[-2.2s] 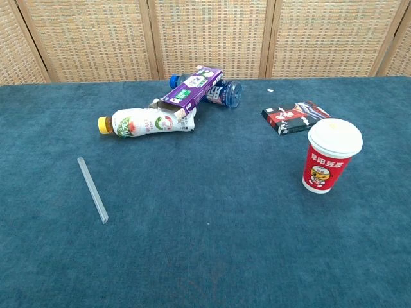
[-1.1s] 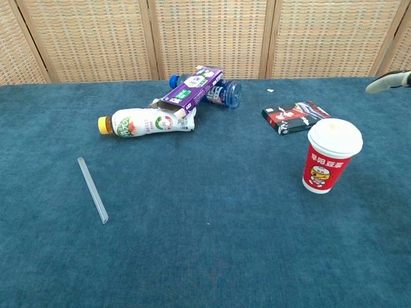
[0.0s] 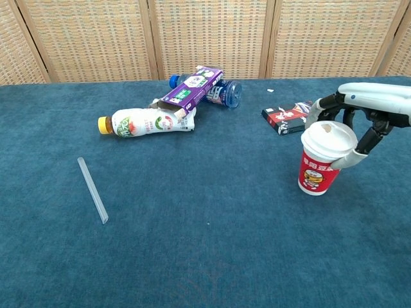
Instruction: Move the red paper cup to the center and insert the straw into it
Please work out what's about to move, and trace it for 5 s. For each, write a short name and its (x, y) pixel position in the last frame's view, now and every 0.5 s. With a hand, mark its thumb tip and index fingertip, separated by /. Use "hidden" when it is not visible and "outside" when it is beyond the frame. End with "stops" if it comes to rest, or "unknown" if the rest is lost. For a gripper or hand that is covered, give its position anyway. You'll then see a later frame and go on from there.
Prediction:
red paper cup with white lid: (326, 157) (271, 155) (204, 174) (176, 190) (161, 199) stops
left robot hand: outside outside outside outside outside outside outside outside (22, 144)/(69, 102) (67, 152)/(87, 136) (78, 173)/(96, 160)
right robot hand: (332, 166)/(306, 129) (281, 166)/(246, 124) (214, 186)/(179, 142) (185, 204)/(152, 158) (169, 217)/(131, 163) (182, 217)/(120, 137) (278, 161)/(214, 78) (389, 97)/(328, 14) outside outside outside

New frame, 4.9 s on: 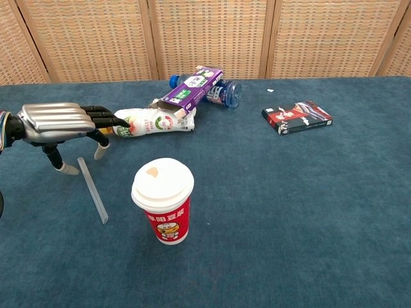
translucent plastic straw: (92, 191) (92, 191) (92, 191) (88, 191) (85, 169) (91, 111) (103, 63) (118, 70) (134, 98) (144, 106) (147, 114)
left robot hand: (78, 173)/(96, 158) (81, 175)/(96, 166) (79, 175)/(90, 168) (75, 173)/(80, 167) (72, 151)/(74, 144) (78, 84)/(77, 76) (90, 18)/(88, 14) (109, 13)/(110, 10) (131, 41)/(136, 33) (141, 51)/(147, 43) (144, 60)/(149, 52)

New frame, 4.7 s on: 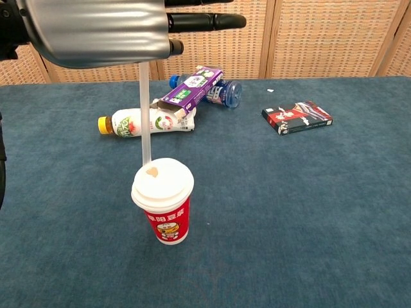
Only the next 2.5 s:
translucent plastic straw: (145, 105) (148, 121) (152, 143) (161, 167) (160, 172) (154, 174)
left robot hand: (141, 49)/(146, 41) (145, 67)/(151, 60) (152, 97)/(158, 90) (159, 133)/(166, 127) (144, 134)/(223, 123) (97, 84)/(168, 24)

